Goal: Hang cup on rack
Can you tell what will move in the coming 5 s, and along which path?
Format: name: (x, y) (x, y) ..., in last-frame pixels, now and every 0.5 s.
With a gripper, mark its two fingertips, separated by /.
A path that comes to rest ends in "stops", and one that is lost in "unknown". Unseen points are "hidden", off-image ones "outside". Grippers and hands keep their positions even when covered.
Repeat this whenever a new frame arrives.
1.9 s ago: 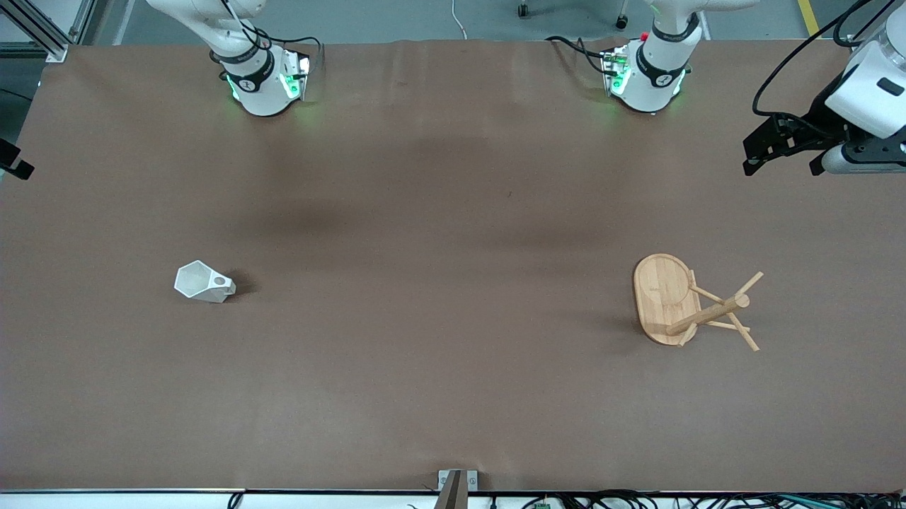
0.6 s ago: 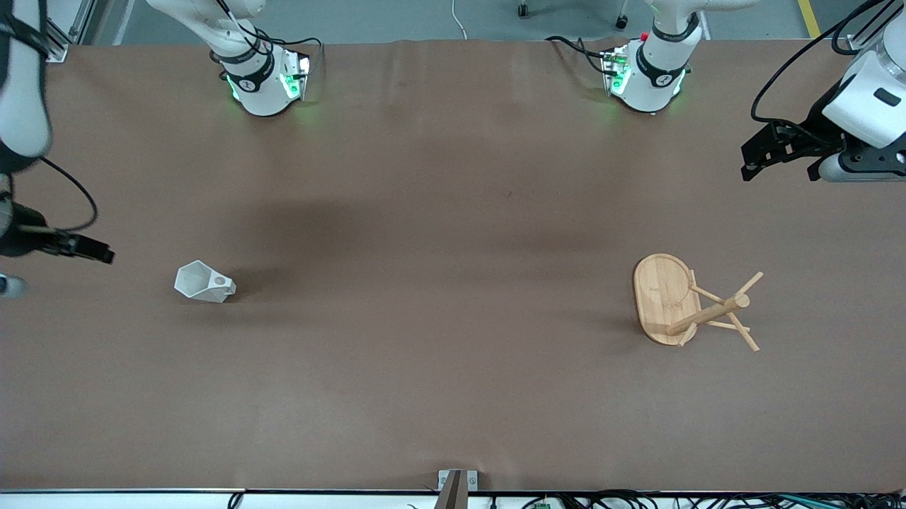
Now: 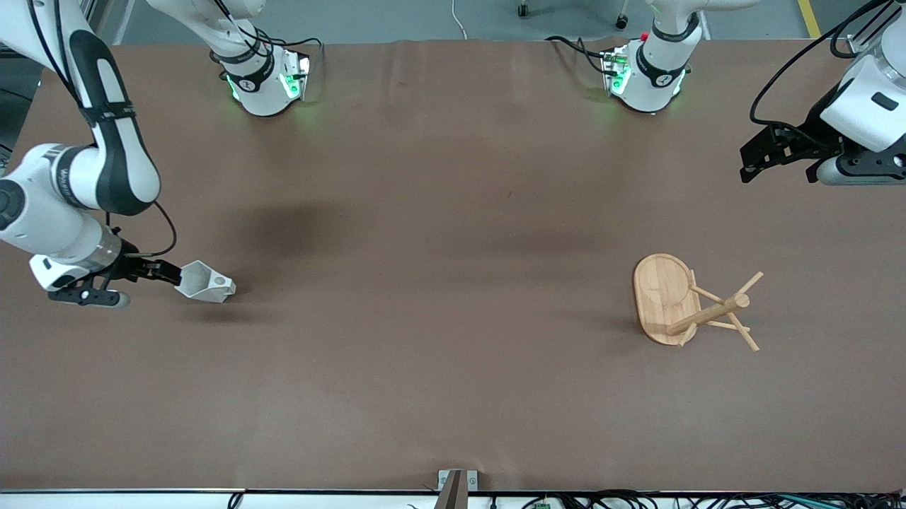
white faceted cup: (204, 283) (204, 283) (196, 281) (188, 279) (184, 274) (214, 250) (319, 240) (400, 207) (424, 182) (432, 168) (434, 166)
robot's left gripper: (744, 178)/(805, 178) (740, 173)/(801, 173) (737, 178)/(797, 178) (734, 178)/(795, 179) (734, 179)/(794, 179) (731, 178)/(791, 180) (622, 169)/(679, 184) (511, 138)/(553, 173) (478, 147)/(506, 193) (452, 134)/(474, 180) (436, 145)/(455, 191)
robot's right gripper: (135, 277)/(175, 281) (158, 280)/(195, 282) (173, 282)/(197, 283) (184, 284)/(186, 284) (160, 274)/(162, 274) (207, 251)/(208, 251) (318, 246)/(318, 245) (400, 213)/(401, 212) (423, 189)/(423, 188) (430, 176)/(431, 175) (433, 175)/(434, 174)

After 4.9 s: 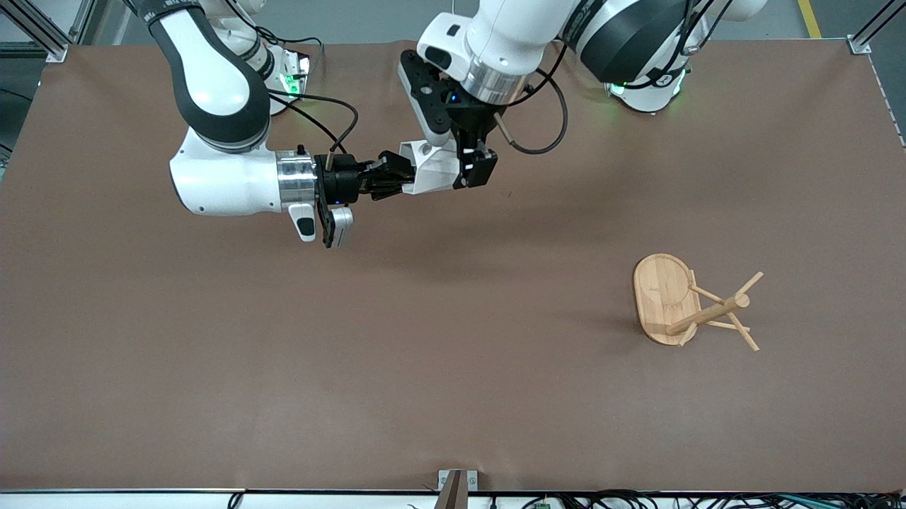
white faceted cup: (435, 165) (433, 169) (432, 171) (431, 170) (430, 170) (433, 180) (439, 194) (505, 232) (573, 266) (616, 275) (631, 273)
robot's left gripper: (436, 140)/(456, 186) (437, 151)/(454, 196) (435, 151)/(451, 191) (437, 152)/(451, 189) (436, 152)/(450, 189) (438, 161)/(452, 198) (448, 171)/(463, 208) (508, 210)/(540, 236) (563, 243)/(602, 254) (598, 251)/(636, 256) (613, 240)/(649, 251)
robot's right gripper: (434, 174)/(435, 173) (431, 179)/(432, 178) (430, 179)/(431, 177) (431, 178)/(431, 176) (429, 177)/(438, 163) (406, 190)/(420, 167) (325, 231)/(347, 220) (130, 258)/(172, 263) outside/(38, 224) outside/(14, 182) outside/(21, 186)

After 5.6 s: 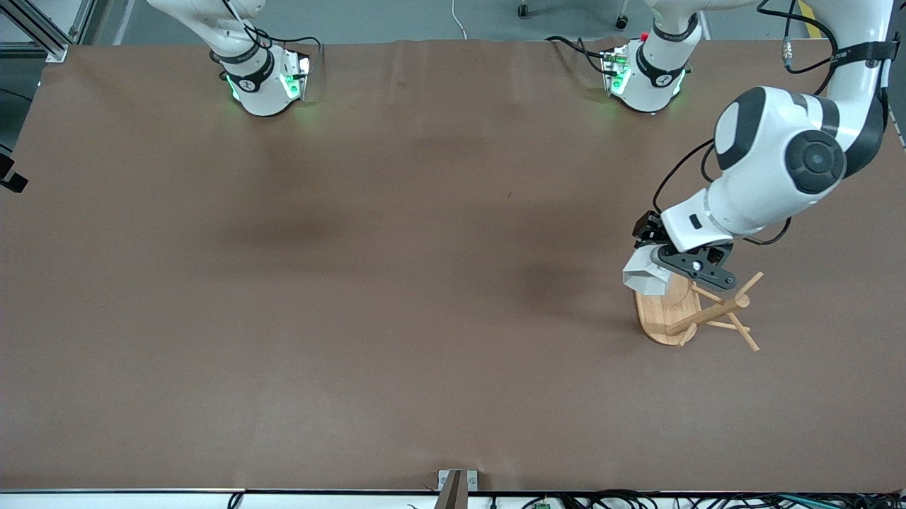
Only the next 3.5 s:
white faceted cup: (648, 270) (656, 279) (663, 289) (674, 296) (678, 301) (682, 304) (689, 305) (692, 307)
robot's left gripper: (639, 245)/(673, 261) (645, 258)/(679, 274) (653, 267)/(686, 281) (661, 272)/(695, 285) (663, 278)/(696, 291) (666, 279)/(702, 292) (662, 277)/(705, 291) (661, 242)/(707, 252)

